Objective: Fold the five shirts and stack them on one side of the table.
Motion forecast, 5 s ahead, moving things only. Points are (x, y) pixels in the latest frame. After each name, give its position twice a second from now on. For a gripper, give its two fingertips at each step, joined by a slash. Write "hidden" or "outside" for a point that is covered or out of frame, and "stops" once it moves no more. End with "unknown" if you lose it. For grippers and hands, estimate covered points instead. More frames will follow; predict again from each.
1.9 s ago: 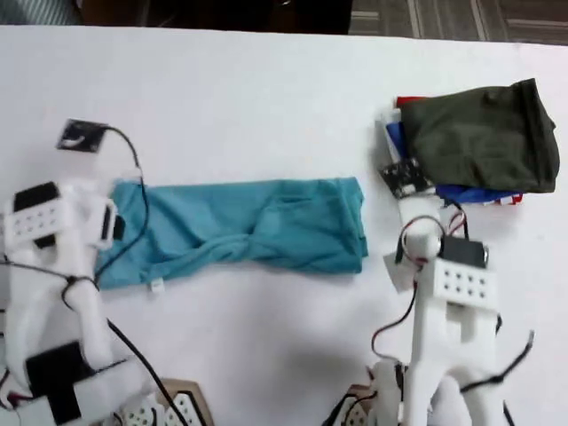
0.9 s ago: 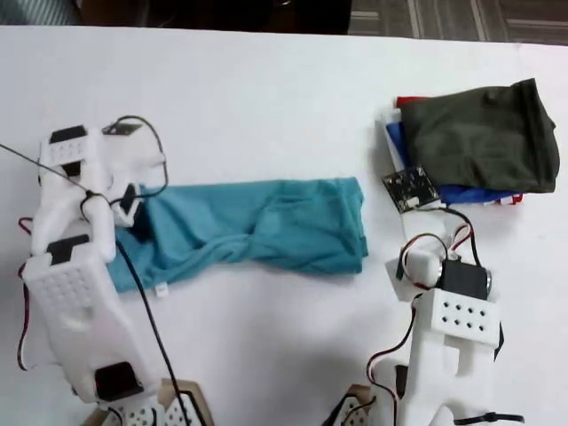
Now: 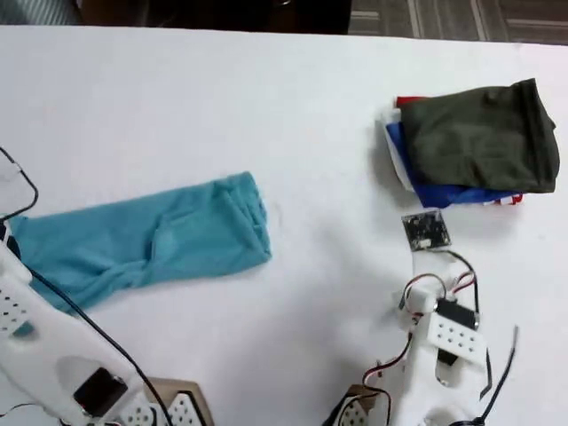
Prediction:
teal shirt: (139, 247) (165, 239) (190, 232) (210, 225) stops
left gripper: (17, 260)/(8, 263) (99, 244)/(90, 244) (180, 228)/(172, 226) (248, 215)/(237, 210) (236, 198)/(225, 193) (254, 237)/(244, 230) (244, 239)/(234, 233) (178, 207)/(167, 204) (162, 213)/(150, 210) (149, 216)/(137, 214) (146, 217)/(135, 215)
right gripper: (401, 312)/(411, 310) (401, 313)/(411, 310) (401, 314)/(411, 311) (401, 314)/(411, 311) (401, 314)/(411, 311) (401, 314)/(411, 311) (401, 314)/(411, 311) (387, 304)/(397, 301) (320, 265)/(330, 259) (263, 252)/(274, 244) (244, 227)/(254, 220)

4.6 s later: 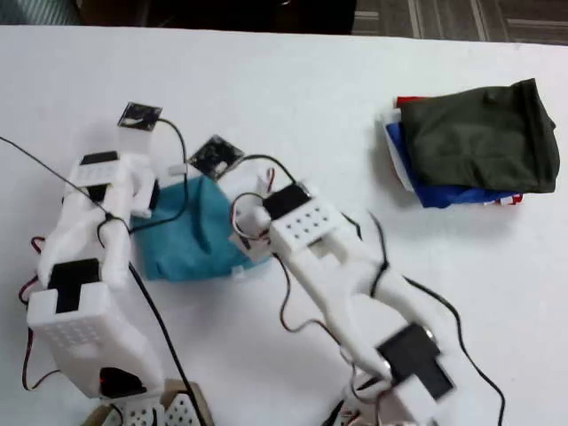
left gripper: (146, 217)/(135, 215) (146, 217)/(135, 215) (146, 217)/(135, 215) (146, 217)/(135, 215) (146, 218)/(135, 216) (145, 219)/(133, 217) (141, 220)/(130, 218) (137, 221)/(126, 220) (134, 223)/(123, 223) (132, 228)/(121, 227) (135, 250)/(124, 248)
right gripper: (252, 249)/(263, 241) (242, 221)/(252, 214) (231, 193)/(242, 187) (234, 175)/(245, 169) (246, 164)/(257, 159) (249, 161)/(259, 156) (238, 169)/(249, 163) (228, 176)/(238, 171) (230, 176)/(241, 170) (241, 170)/(252, 164) (243, 168)/(254, 163)

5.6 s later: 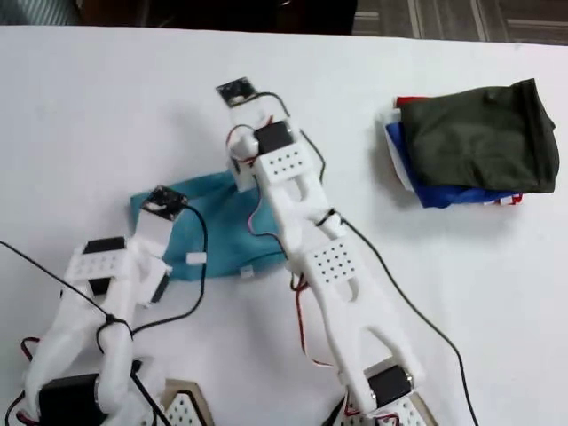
left gripper: (149, 301)/(138, 296) (146, 284)/(135, 280) (154, 263)/(142, 259) (151, 246)/(139, 243) (145, 232)/(134, 229) (146, 221)/(134, 218) (140, 213)/(128, 211) (106, 207)/(95, 206) (71, 213)/(60, 214) (68, 214)/(56, 215) (64, 214)/(52, 215)
right gripper: (246, 190)/(257, 185) (253, 167)/(264, 162) (254, 156)/(265, 150) (259, 177)/(269, 171) (263, 205)/(274, 200) (272, 248)/(283, 243) (280, 235)/(294, 227) (253, 208)/(285, 192) (223, 217)/(272, 192) (221, 224)/(253, 207) (243, 219)/(254, 212)

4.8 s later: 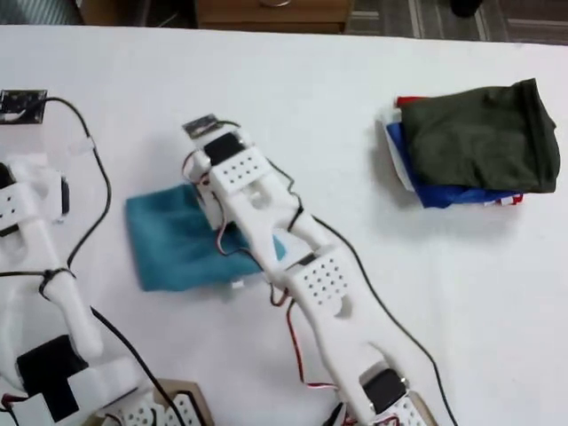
teal shirt: (206, 233) (248, 212) (357, 130) (454, 120) (477, 120) (480, 121) (480, 122) (479, 124) stops
left gripper: (64, 215)/(52, 217) (63, 212)/(51, 213) (65, 216)/(53, 217) (68, 219)/(57, 220) (68, 219)/(57, 220) (68, 219)/(57, 220) (68, 219)/(57, 220) (65, 220)/(53, 221) (62, 229)/(51, 229) (60, 239)/(48, 239) (95, 302)/(84, 299)
right gripper: (223, 228)/(234, 221) (273, 204)/(283, 199) (363, 142)/(373, 136) (475, 134)/(485, 128) (508, 131)/(517, 124) (531, 136)/(546, 126) (484, 135)/(497, 133) (442, 151)/(454, 148) (443, 162)/(455, 159) (453, 171)/(466, 169) (413, 254)/(425, 252)

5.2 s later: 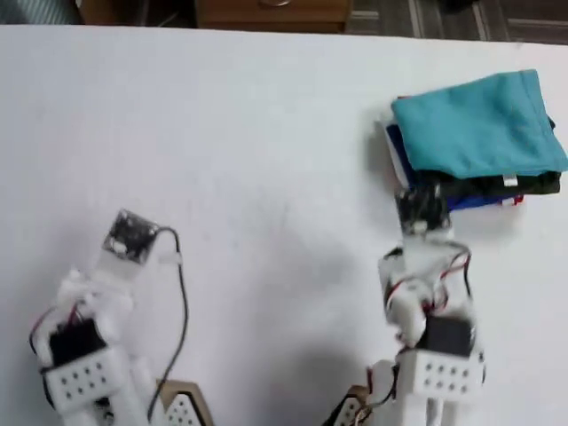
left gripper: (113, 333)/(102, 328) (129, 328)/(118, 328) (158, 323)/(147, 323) (164, 325)/(153, 324) (170, 326)/(159, 325) stops
right gripper: (391, 295)/(403, 293) (381, 308)/(392, 307) (369, 318)/(381, 317) stops

